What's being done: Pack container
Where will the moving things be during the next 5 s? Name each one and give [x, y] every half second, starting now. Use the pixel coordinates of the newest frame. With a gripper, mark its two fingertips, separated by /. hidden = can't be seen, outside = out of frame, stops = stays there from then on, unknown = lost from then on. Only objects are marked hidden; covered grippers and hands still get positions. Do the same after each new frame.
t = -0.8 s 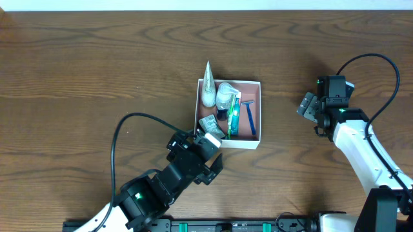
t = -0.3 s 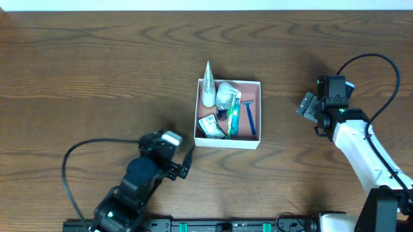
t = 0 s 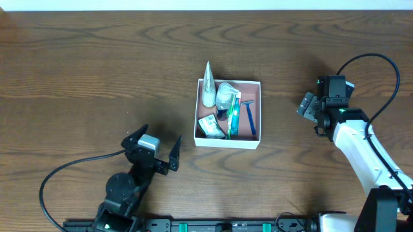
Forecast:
left gripper: [147, 124]/[181, 135] [120, 124]/[157, 128] [107, 130]/[145, 128] stops
right gripper: [299, 110]/[307, 115] [299, 110]/[307, 115] [299, 110]/[307, 115] [299, 110]/[307, 115] [300, 109]/[308, 114] [310, 104]/[323, 111] [333, 102]/[368, 113] [308, 121]/[346, 122] [299, 128]/[338, 127] stops

